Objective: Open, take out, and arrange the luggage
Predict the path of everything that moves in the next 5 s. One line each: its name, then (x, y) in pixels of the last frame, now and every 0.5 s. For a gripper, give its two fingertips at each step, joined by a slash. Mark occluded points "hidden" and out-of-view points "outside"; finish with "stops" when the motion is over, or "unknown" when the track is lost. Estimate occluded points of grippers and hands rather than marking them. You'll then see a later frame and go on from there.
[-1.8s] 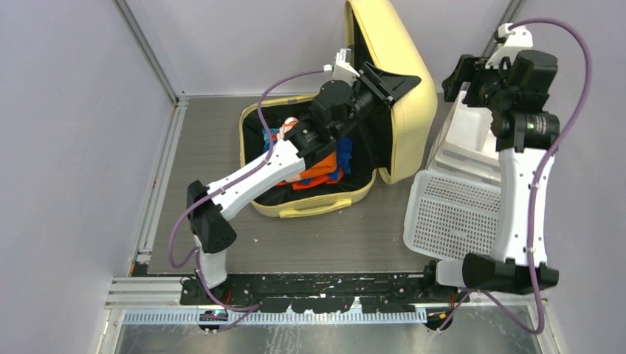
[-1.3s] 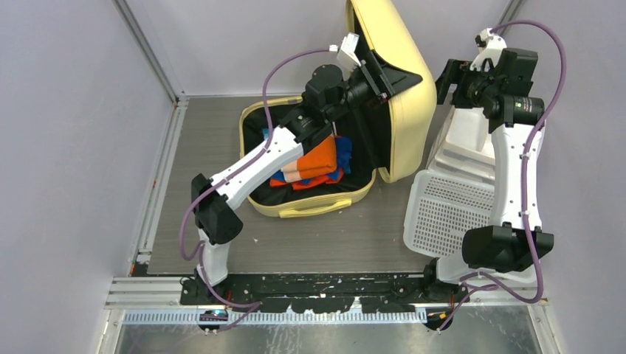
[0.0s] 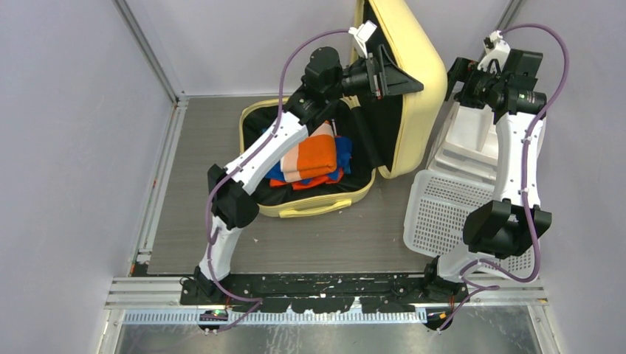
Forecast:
yellow suitcase: (344, 118) (349, 117) (349, 117) (349, 117) (349, 117) (343, 119) (321, 123) (297, 128) stops
orange and peach towel: (307, 151) (307, 151) (307, 151) (307, 151) (307, 151) (301, 154) (283, 162) (267, 170) stops
blue cloth: (306, 158) (306, 158) (306, 158) (306, 158) (306, 158) (300, 162) (282, 171) (267, 178) stops
robot's left gripper: (414, 92)/(424, 86) (368, 109)/(384, 111) (226, 143)/(246, 138) (234, 158)/(248, 153) (242, 154)/(243, 154) (237, 157)/(237, 157) (209, 178)/(210, 177) (198, 194)/(200, 190) (202, 153)/(210, 142) (269, 73)/(280, 69) (279, 66)/(292, 71)
robot's right gripper: (429, 91)/(452, 96) (437, 89)/(459, 94) (433, 91)/(455, 95) (432, 92)/(454, 96) (432, 92)/(454, 96) (430, 92)/(451, 95) (401, 96)/(422, 96) (368, 105)/(388, 103) stops

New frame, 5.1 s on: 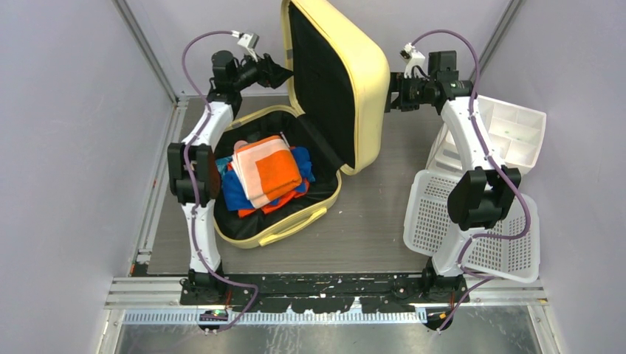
yellow suitcase: (295, 128) (295, 128) (296, 128) (294, 126) (293, 126) (284, 126) (280, 126) (280, 126) (277, 124) (272, 113) (268, 104)
orange and peach towel: (266, 171) (266, 171) (266, 171) (265, 171) (256, 176) (253, 179) (251, 181) (251, 181) (253, 179) (262, 165) (272, 148)
blue cloth: (266, 180) (266, 180) (266, 180) (265, 180) (256, 186) (254, 189) (253, 191) (253, 191) (255, 189) (264, 175) (275, 159)
robot's left gripper: (280, 66)/(292, 71) (284, 67)/(292, 71) (293, 75)/(293, 75) (285, 72)/(286, 72) (251, 71)/(252, 71) (226, 78)/(227, 78) (226, 78)/(227, 78) (226, 78)/(227, 77) (226, 77)/(227, 76) (221, 71)/(222, 71) (214, 61)/(217, 59)
robot's right gripper: (368, 109)/(388, 107) (368, 111)/(387, 110) (367, 113)/(387, 111) (378, 109)/(399, 105) (383, 117)/(403, 114) (377, 115)/(396, 115) (342, 82)/(366, 82) (361, 73)/(362, 73) (357, 68)/(358, 68) (346, 45)/(347, 45) (335, 23)/(335, 23)

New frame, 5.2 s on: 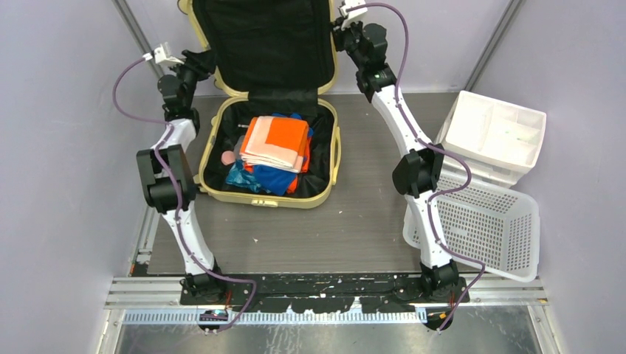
white perforated basket: (471, 226) (471, 226) (471, 226) (471, 226) (471, 226) (471, 226) (455, 222) (413, 212) (400, 208) stops
robot's left gripper: (203, 53)/(213, 49) (186, 70)/(195, 65) (211, 94)/(220, 91) (266, 152)/(280, 155) (283, 186)/(295, 188) (319, 222)/(338, 236) (323, 203)/(343, 222) (311, 196)/(332, 216) (285, 173)/(308, 183) (282, 139)/(308, 149) (287, 144)/(306, 154)
robot's right gripper: (329, 22)/(331, 22) (325, 26)/(346, 17) (328, 36)/(355, 22) (361, 102)/(380, 80) (397, 188)/(420, 172) (423, 196)/(434, 192) (406, 206)/(410, 204) (356, 200)/(359, 197) (371, 193)/(380, 181) (376, 195)/(388, 181) (379, 193)/(391, 179)

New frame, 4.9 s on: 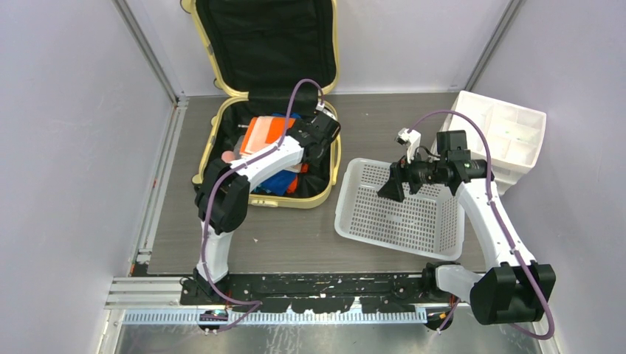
orange and peach towel: (275, 144) (275, 143) (279, 144) (289, 149) (296, 153) (299, 158) (327, 156) (361, 175) (381, 199) (391, 206) (395, 208)
robot's left gripper: (288, 145)/(308, 155) (293, 146)/(297, 147) (289, 144)/(292, 146) (296, 151)/(298, 152) (304, 156)/(307, 158) (309, 160)/(312, 161) (296, 160)/(311, 170) (270, 180)/(290, 198) (260, 177)/(282, 196) stops
robot's right gripper: (379, 193)/(391, 179) (379, 193)/(392, 180) (376, 191)/(388, 180) (347, 156)/(360, 157) (315, 126)/(330, 137) (308, 144)/(314, 148) (332, 142)/(335, 143) (373, 175)/(375, 172) (387, 191)/(390, 190) (398, 194)/(407, 194) (421, 187)/(446, 180)

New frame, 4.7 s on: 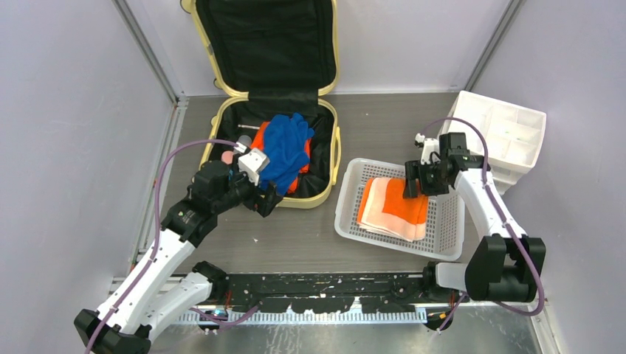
robot's left gripper: (260, 178)/(282, 196) (264, 180)/(287, 197) (269, 163)/(295, 174) (260, 148)/(281, 155) (263, 157)/(278, 154) (276, 160)/(278, 160) (268, 158)/(282, 154) (267, 164)/(276, 161) (275, 160)/(276, 160) (271, 141)/(272, 140) (280, 130)/(281, 130)
robot's right gripper: (405, 196)/(424, 194) (413, 175)/(436, 164) (381, 191)/(396, 180) (383, 188)/(400, 176) stops

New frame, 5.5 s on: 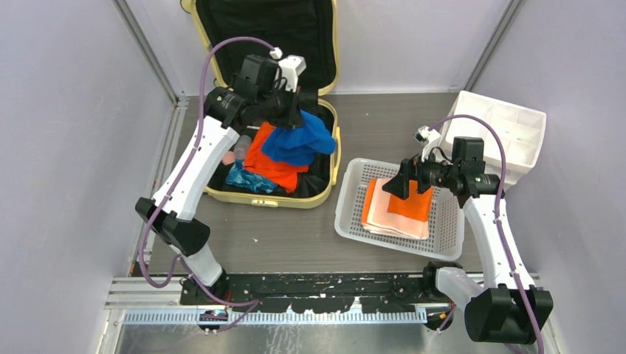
blue cloth: (299, 140) (334, 151) (361, 175) (373, 185) (376, 187) (376, 186) (381, 189) (389, 194) (397, 198) stops
robot's left gripper: (302, 123)/(303, 123) (334, 136)/(335, 136) (366, 164)/(366, 165) (375, 170)/(375, 171) (370, 169)/(371, 174) (310, 174)/(323, 200) (292, 190)/(303, 216) stops
robot's right gripper: (384, 186)/(401, 175) (385, 192)/(396, 171) (376, 190)/(379, 161) (370, 190)/(378, 166) (370, 183)/(371, 181) (376, 182)/(377, 181) (390, 181)/(393, 181) (400, 191)/(407, 190) (407, 198)/(422, 195) (419, 198)/(421, 197) (423, 208)/(438, 206)

